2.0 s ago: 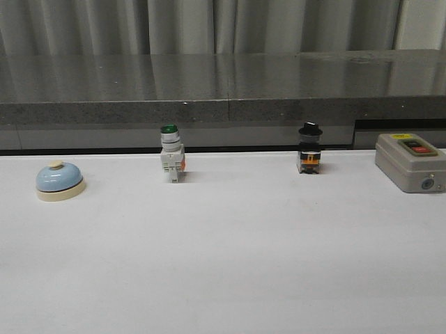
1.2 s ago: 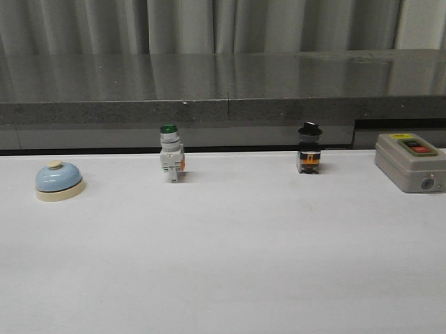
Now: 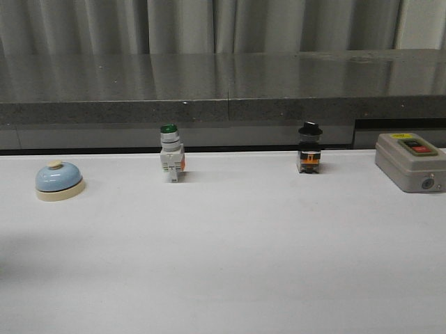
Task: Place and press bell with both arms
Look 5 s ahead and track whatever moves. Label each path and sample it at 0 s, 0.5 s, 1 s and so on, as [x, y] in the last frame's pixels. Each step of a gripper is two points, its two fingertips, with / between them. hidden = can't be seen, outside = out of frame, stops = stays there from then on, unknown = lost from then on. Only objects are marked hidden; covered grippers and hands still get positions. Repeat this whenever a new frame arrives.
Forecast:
blue bell with cream base: [60, 182] [60, 182] [60, 182] [59, 170] [58, 156] [116, 172] [190, 196] [234, 212] stops
robot's left gripper: outside outside/[35, 116] [39, 150]/[85, 152] [44, 187]/[87, 189] [46, 178]/[76, 179] [134, 123]/[165, 128] [216, 197]/[247, 209] [220, 208]/[258, 223] [216, 181]/[265, 197] [89, 88]/[142, 89] outside

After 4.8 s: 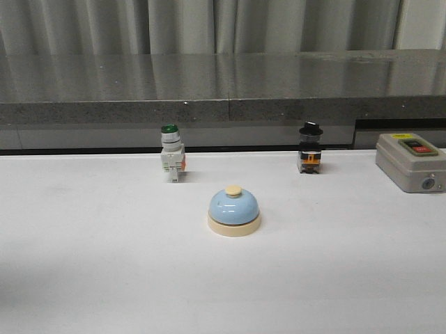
robot's right gripper: outside outside outside outside outside outside outside outside outside outside [318, 128]/[318, 128]

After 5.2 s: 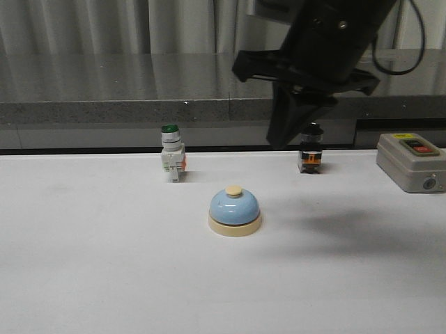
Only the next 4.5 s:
robot's right gripper: [272, 146]/[272, 146] [235, 173]/[235, 173] [235, 192]/[235, 192] [315, 64]/[315, 64] outside outside stops

